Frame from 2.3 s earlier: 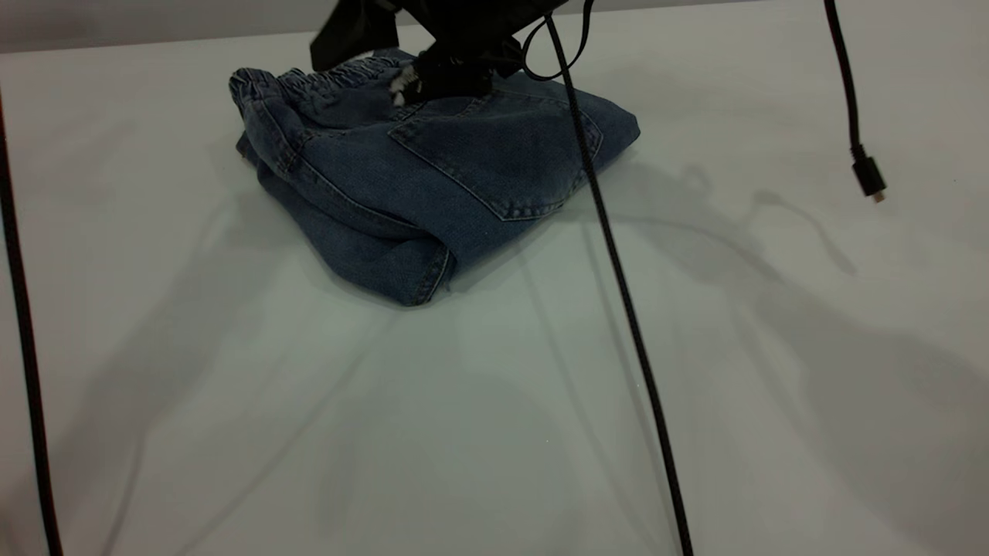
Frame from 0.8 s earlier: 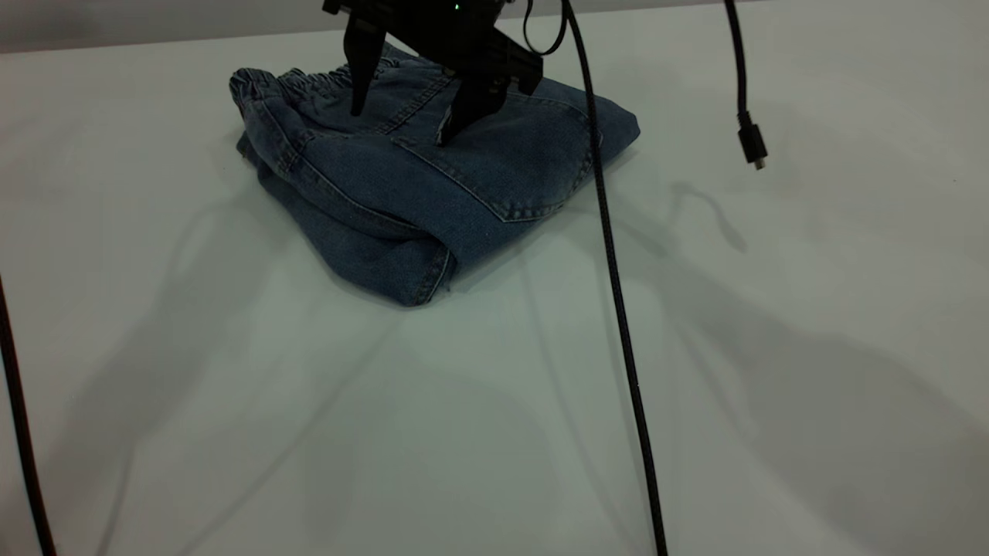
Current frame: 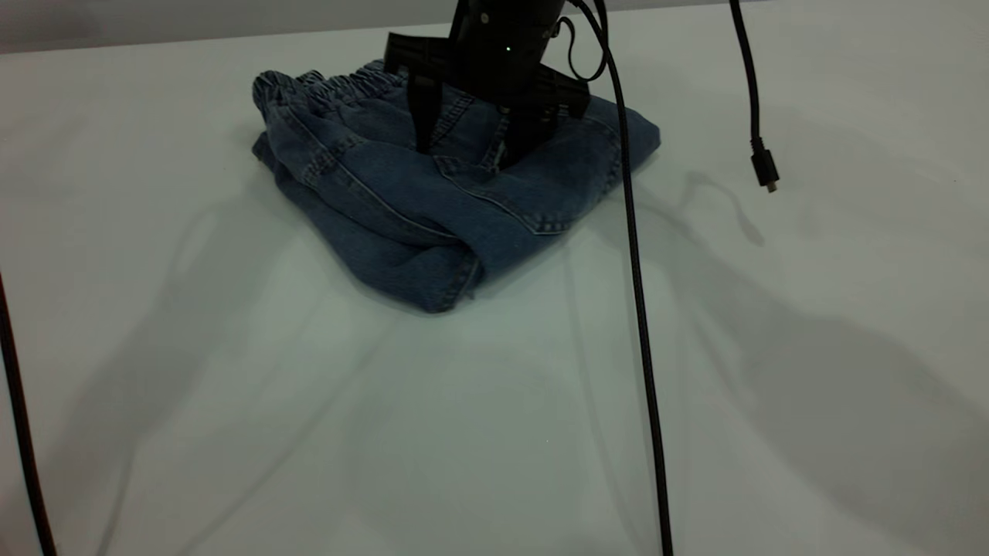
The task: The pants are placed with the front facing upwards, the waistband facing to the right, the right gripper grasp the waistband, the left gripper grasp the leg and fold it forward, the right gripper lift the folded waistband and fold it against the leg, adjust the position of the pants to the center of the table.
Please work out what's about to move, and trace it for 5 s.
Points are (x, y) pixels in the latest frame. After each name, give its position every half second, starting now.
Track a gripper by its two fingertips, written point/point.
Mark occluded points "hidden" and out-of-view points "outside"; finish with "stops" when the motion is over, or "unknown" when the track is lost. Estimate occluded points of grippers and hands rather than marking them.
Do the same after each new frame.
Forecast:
folded blue denim pants: (445, 175) (467, 187) (471, 190) (477, 191) (495, 193) (503, 203) (490, 215) stops
right gripper: (423, 151)/(502, 167) (438, 149)/(513, 141) (426, 138)/(501, 145) (421, 133)/(501, 158) (455, 169)/(540, 178) (453, 189)/(540, 189) (423, 205)/(507, 200) (410, 205)/(496, 199) (398, 204)/(485, 198) (379, 220)/(463, 214) (373, 224)/(457, 217)

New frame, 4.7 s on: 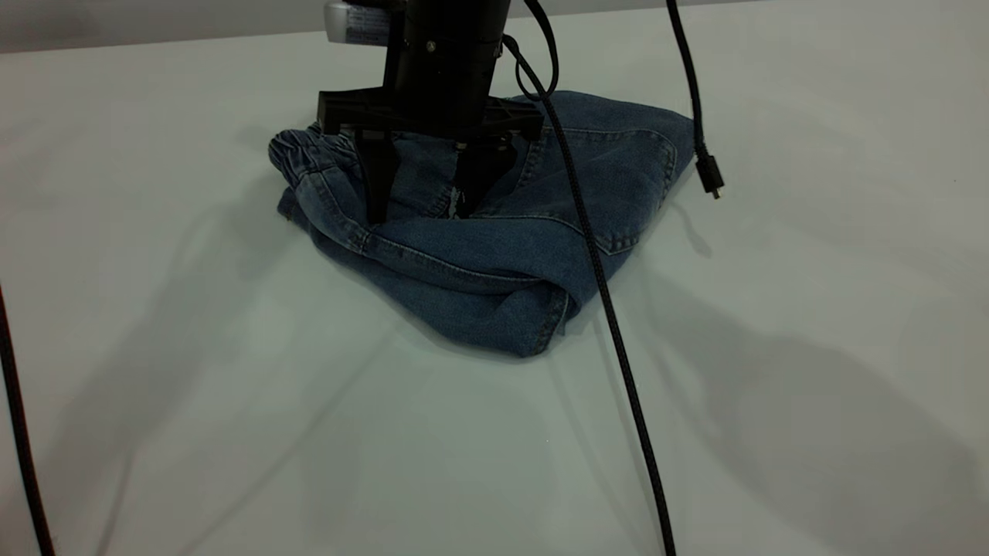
folded blue denim pants: (488, 216) (488, 216) (479, 221) (469, 225) (462, 229) (462, 229) (467, 227) (468, 227) (456, 233) (440, 239) (440, 239)
right gripper: (376, 222)/(459, 216) (372, 225)/(455, 217) (361, 215)/(443, 210) (350, 205)/(431, 203) (329, 159)/(414, 167) (399, 125)/(477, 148) (457, 168)/(533, 176) (472, 204)/(544, 192) (468, 153)/(538, 149) (468, 74)/(538, 84) outside

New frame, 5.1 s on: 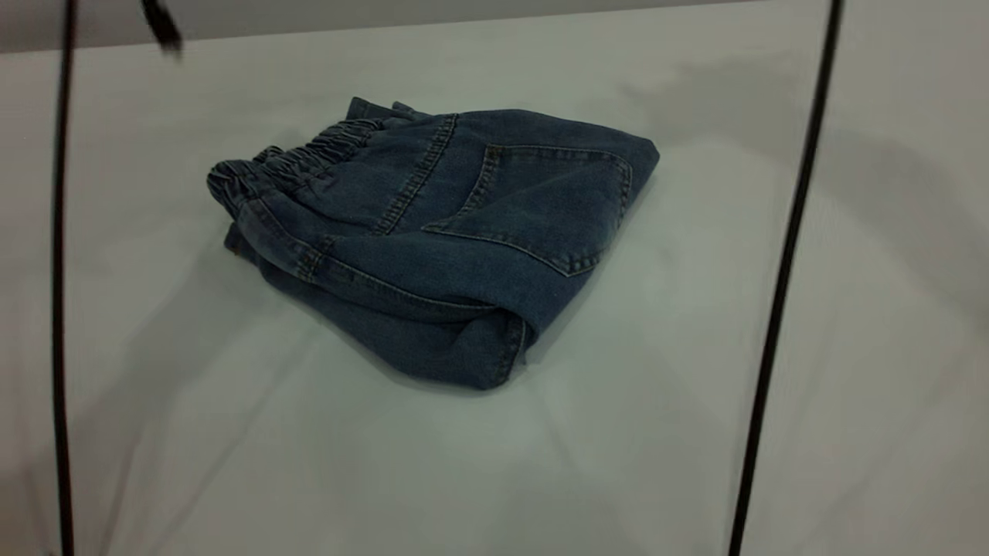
folded blue denim pants: (440, 239) (442, 241) (481, 282) (519, 322) stops
left gripper: outside (354, 153)/(369, 131) (385, 227)/(399, 205) (416, 300)/(430, 279) outside outside outside outside outside outside outside

